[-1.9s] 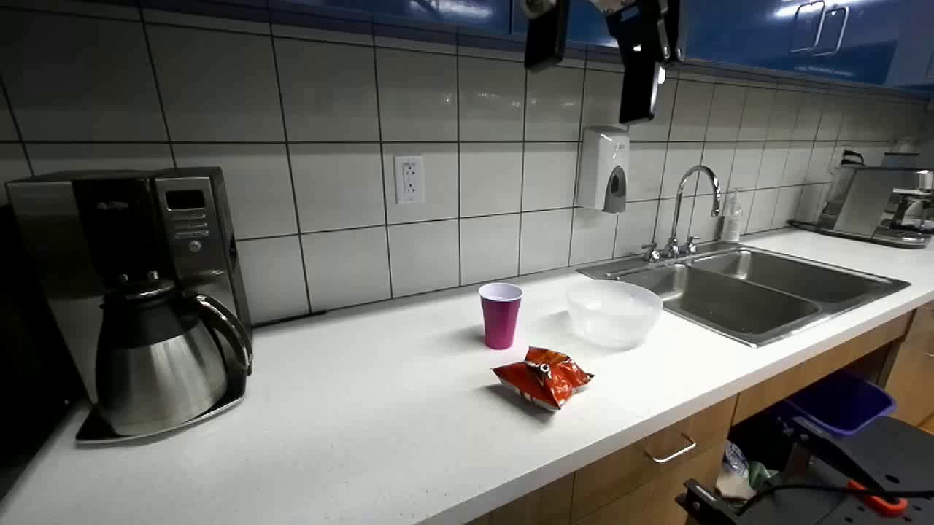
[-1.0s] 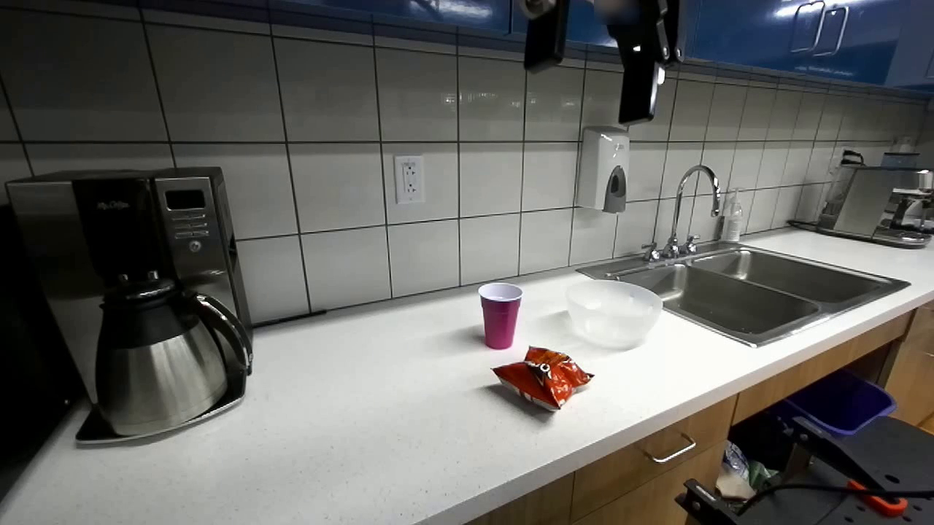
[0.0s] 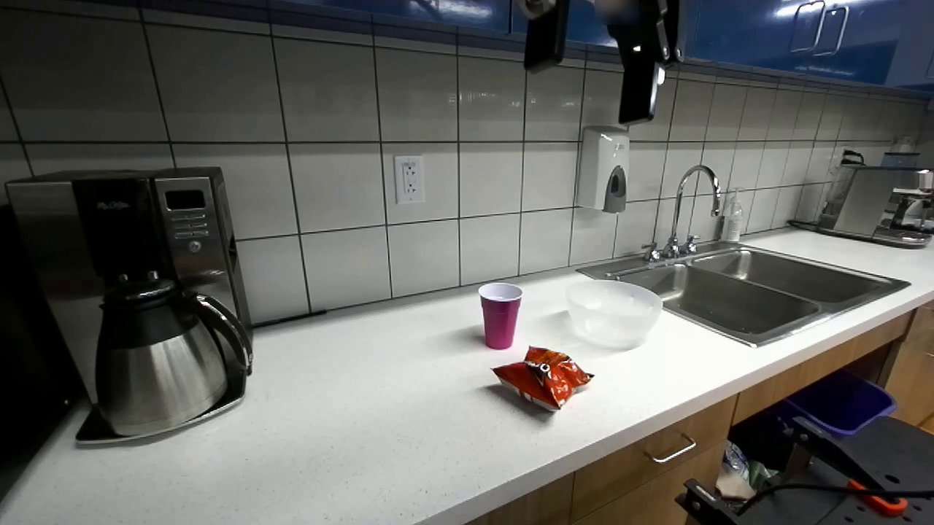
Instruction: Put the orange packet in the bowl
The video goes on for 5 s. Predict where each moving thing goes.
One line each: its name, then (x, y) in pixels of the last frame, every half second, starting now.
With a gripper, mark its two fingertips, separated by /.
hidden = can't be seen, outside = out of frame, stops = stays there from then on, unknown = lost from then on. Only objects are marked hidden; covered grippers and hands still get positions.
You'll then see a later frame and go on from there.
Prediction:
gripper: (626, 121)/(548, 70) (626, 121)/(548, 70) (626, 121)/(548, 71) (598, 156)/(517, 124) (594, 216)/(523, 201) (594, 253)/(525, 242) (593, 288)/(524, 280) (597, 311)/(527, 304) (610, 338)/(541, 331) (605, 351)/(540, 345) (592, 356)/(533, 349)

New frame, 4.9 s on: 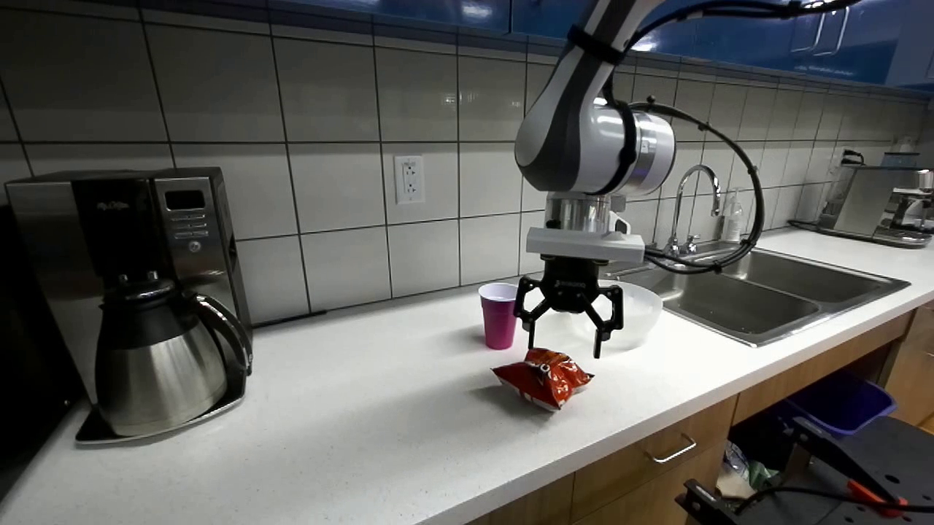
orange snack packet: (543, 378) (543, 378) (543, 378) (544, 379) (546, 381) (544, 378) (530, 344) (524, 313) (552, 302) (582, 294) (612, 287)
gripper: (594, 355)/(534, 349) (583, 358)/(528, 351) (582, 365)/(528, 358) (585, 368)/(534, 361) (568, 372)/(548, 369) (557, 370)/(557, 370) (537, 333)/(536, 333) (533, 297)/(532, 297) (559, 289)/(558, 289) (589, 282)/(589, 282) (622, 275)/(622, 275)

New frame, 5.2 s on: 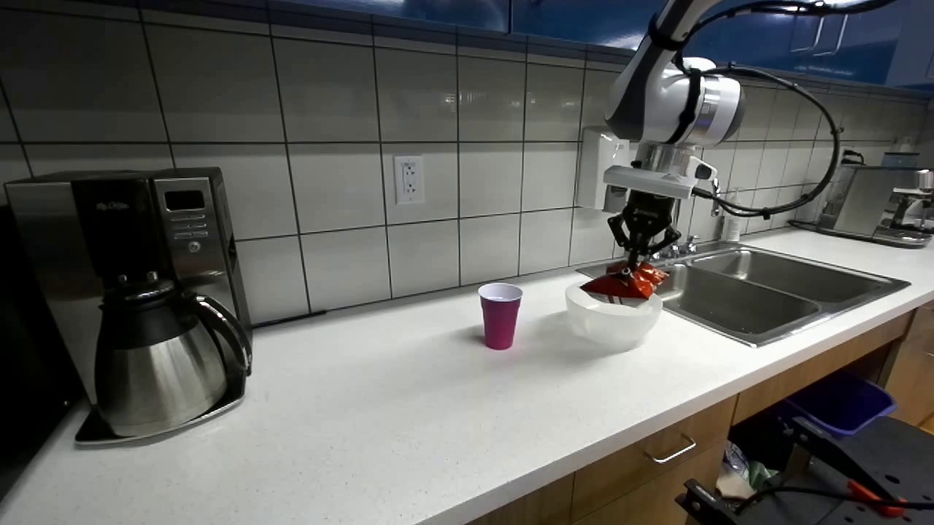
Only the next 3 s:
orange snack packet: (625, 284) (624, 290) (622, 302) (616, 316) stops
gripper: (632, 272)/(631, 272) (631, 279)/(631, 279) (623, 293)/(623, 293) (624, 296)/(610, 293) (613, 280)/(575, 270) (595, 271)/(550, 261) (599, 261)/(553, 251)

